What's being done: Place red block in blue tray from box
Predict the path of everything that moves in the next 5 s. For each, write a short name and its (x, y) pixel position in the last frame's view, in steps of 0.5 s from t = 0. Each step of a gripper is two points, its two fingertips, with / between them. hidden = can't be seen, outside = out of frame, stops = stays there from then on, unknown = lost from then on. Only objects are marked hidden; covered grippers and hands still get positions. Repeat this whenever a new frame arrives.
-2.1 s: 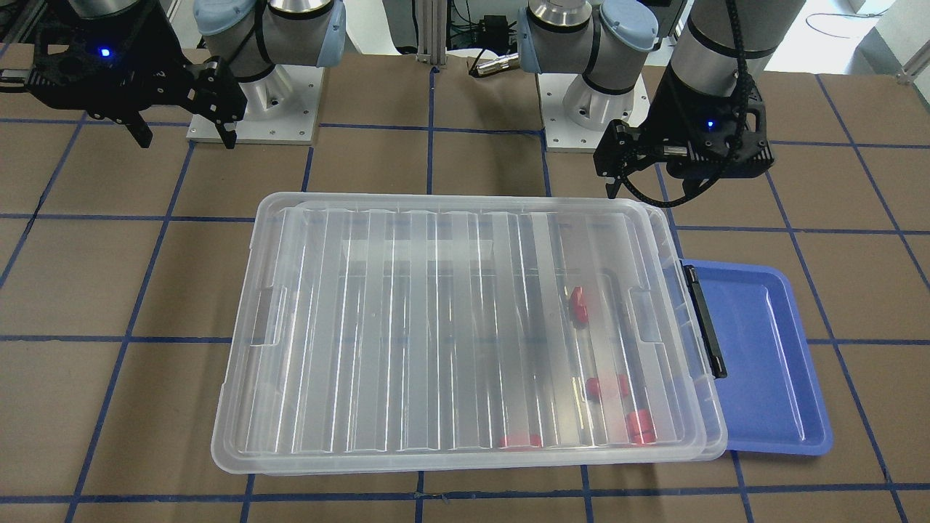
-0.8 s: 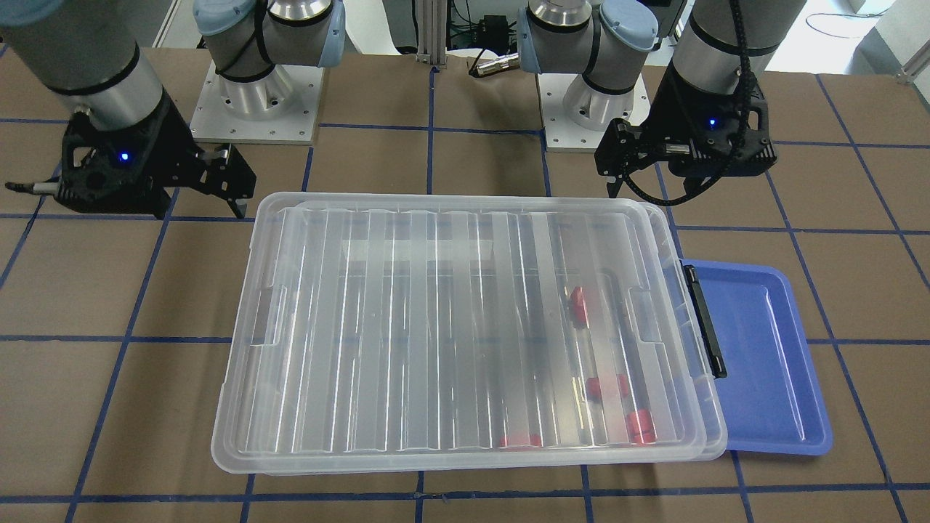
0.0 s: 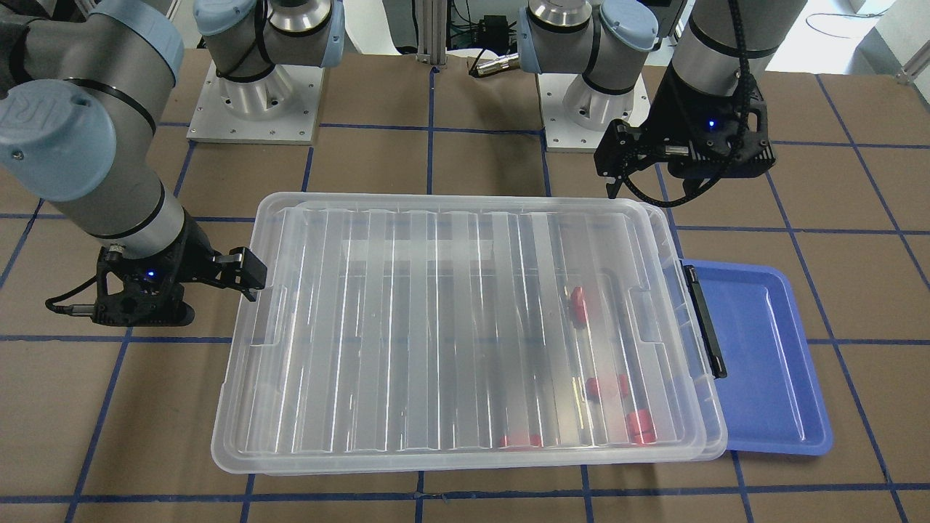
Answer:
clear plastic box lid: (466, 333) (466, 333) (466, 333) (454, 333) (430, 334) (406, 334) (383, 333) (362, 332) (347, 331) (332, 330) (321, 330)
robot's right gripper: (252, 294)/(184, 294) (257, 304)/(190, 305) (257, 307)/(191, 308) (247, 310)/(181, 309) (225, 312)/(158, 308) (201, 311)/(133, 305) (183, 310)/(113, 305) (148, 308)/(76, 304) (126, 305)/(52, 302) (121, 302)/(46, 300) (134, 271)/(59, 269)

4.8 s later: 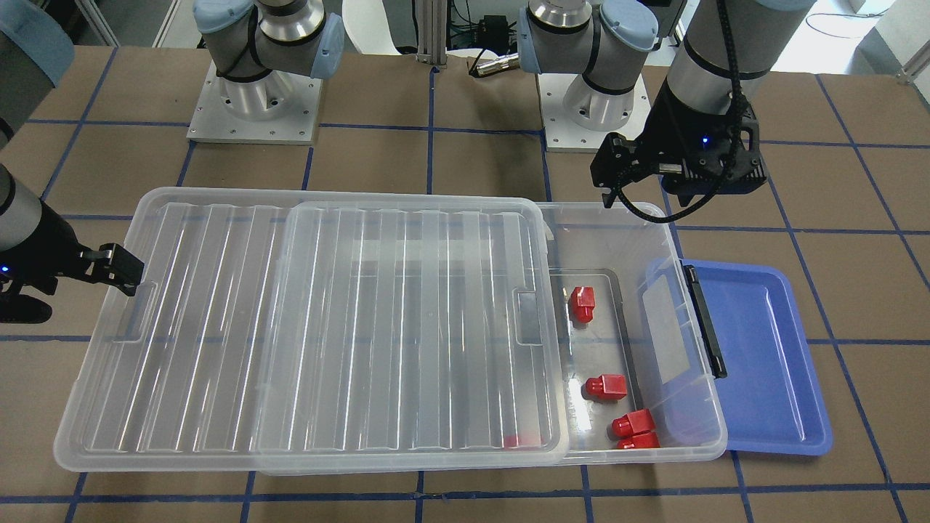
robot's left gripper: (678, 201)/(609, 202) (662, 229)/(598, 227) (640, 257)/(581, 251) (628, 265)/(571, 257) (621, 276)/(566, 268) (628, 280)/(575, 273) (622, 282)/(570, 277) (611, 286)/(560, 280) (608, 286)/(558, 280) (606, 289)/(557, 284) (603, 295)/(555, 291)
robot's right gripper: (131, 287)/(56, 285) (139, 213)/(61, 208) (147, 157)/(68, 148) (145, 153)/(67, 144) (132, 149)/(51, 138) (131, 144)/(50, 133) (132, 143)/(50, 132) stops

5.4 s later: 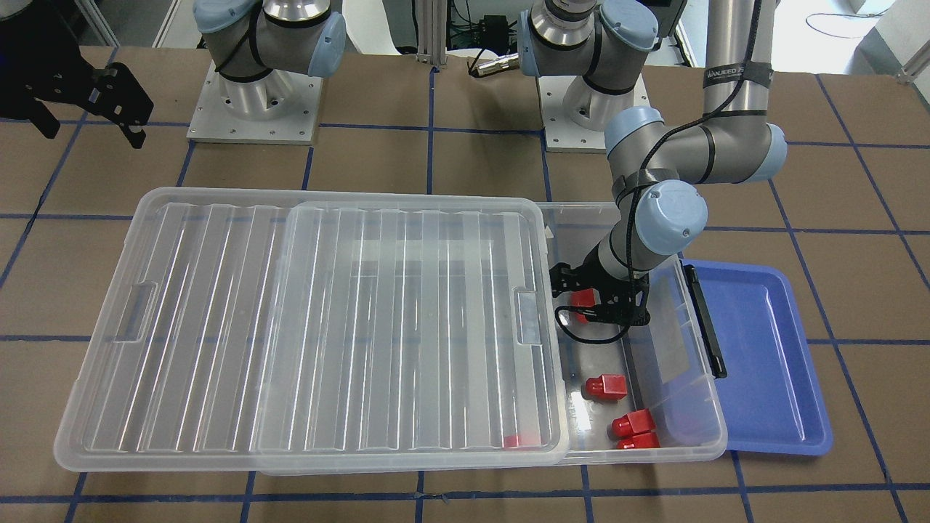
red block: (583, 304) (582, 304) (581, 306) (600, 290) (623, 269) (658, 272) (701, 292) (744, 313) (758, 330) (746, 345) (738, 356)
robot's left gripper: (601, 298)/(554, 294) (593, 298)/(555, 297) (584, 300)/(567, 300) (589, 292)/(572, 292) (611, 262)/(591, 262) (657, 246)/(634, 247) (719, 259)/(697, 257) (764, 295)/(743, 291) (761, 325)/(742, 321) (749, 346)/(731, 342) (757, 353)/(721, 345)
robot's right gripper: (138, 143)/(57, 133) (138, 143)/(58, 133) (138, 143)/(58, 133) (138, 142)/(57, 133) (137, 144)/(57, 134) (132, 158)/(53, 148) (113, 209)/(40, 199) (80, 258)/(11, 249) (87, 280)/(19, 273) (101, 283)/(32, 280) (111, 286)/(42, 286)

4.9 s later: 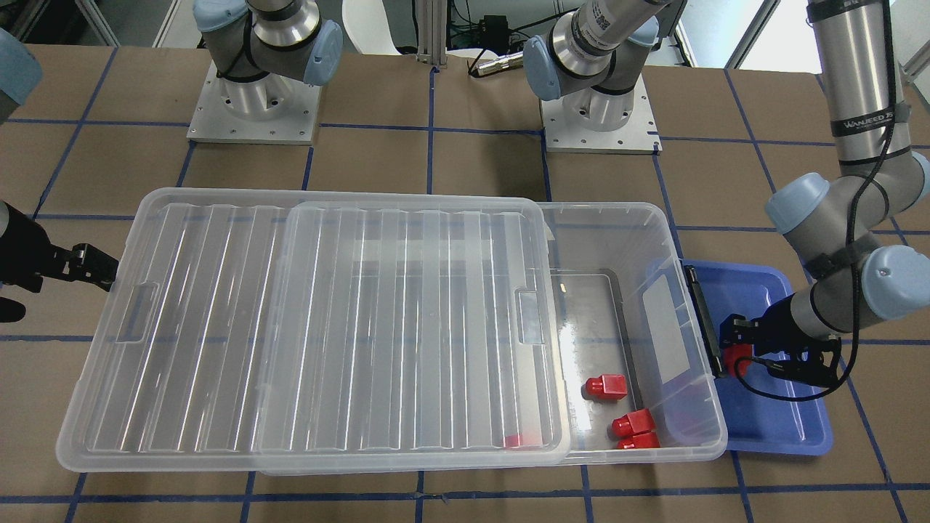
clear plastic box lid: (323, 330) (345, 332) (367, 334) (390, 336) (417, 335) (445, 335) (468, 334) stops
robot's left gripper: (746, 351)/(727, 347) (777, 343)/(726, 332) (798, 305)/(739, 295) (771, 279)/(705, 268) (715, 250)/(646, 241) (663, 226)/(593, 219) (662, 214)/(592, 206) (658, 210)/(588, 202) (658, 205)/(588, 197) (657, 194)/(587, 188) (659, 183)/(588, 177)
robot's right gripper: (109, 285)/(40, 285) (125, 288)/(56, 290) (145, 290)/(75, 293) (177, 294)/(108, 296) (218, 295)/(149, 296) (236, 294)/(167, 296) (237, 289)/(168, 291) (232, 222)/(157, 221) (245, 159)/(170, 155) (250, 145)/(175, 142) (250, 143)/(175, 140)

